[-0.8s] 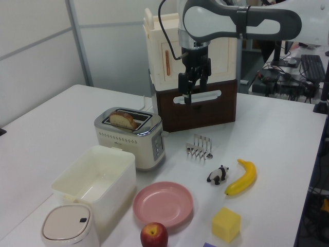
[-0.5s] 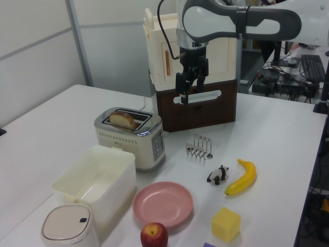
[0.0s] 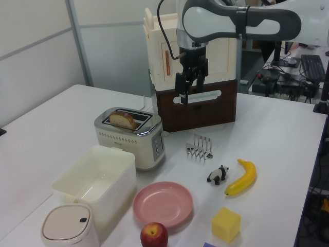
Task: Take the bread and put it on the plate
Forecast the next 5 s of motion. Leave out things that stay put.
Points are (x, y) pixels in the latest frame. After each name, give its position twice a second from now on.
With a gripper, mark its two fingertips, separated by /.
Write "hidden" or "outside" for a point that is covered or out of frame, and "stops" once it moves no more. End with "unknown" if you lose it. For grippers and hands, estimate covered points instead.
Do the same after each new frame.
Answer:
slice of bread: (124, 130) (124, 130) (124, 130) (124, 130) (124, 130) (124, 130) (124, 130) (124, 130) (125, 128) (126, 121) (128, 103)
gripper: (199, 92)/(185, 103) (201, 91)/(186, 103) (189, 90)/(175, 102) (176, 89)/(161, 100) (155, 92)/(141, 103) (141, 104)/(129, 118) (136, 108)/(123, 122) (135, 114)/(126, 126) (131, 120)/(129, 122) (130, 111)/(129, 113) (135, 94)/(133, 96)

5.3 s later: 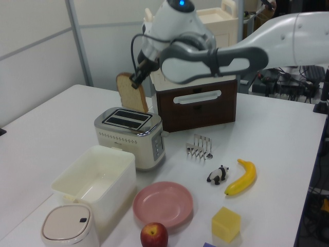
slice of bread: (132, 93) (154, 101) (175, 125) (175, 159) (172, 169) (172, 175) (172, 180) (168, 191) (161, 207) stops
gripper: (137, 84)/(135, 86) (155, 87)/(153, 89) (176, 111)/(174, 113) (173, 147)/(171, 149) (168, 157)/(167, 160) (169, 161)/(167, 164) (168, 166)/(167, 168) (171, 157)/(164, 172) (172, 153)/(162, 172) (186, 113)/(173, 130) (198, 84)/(181, 95)

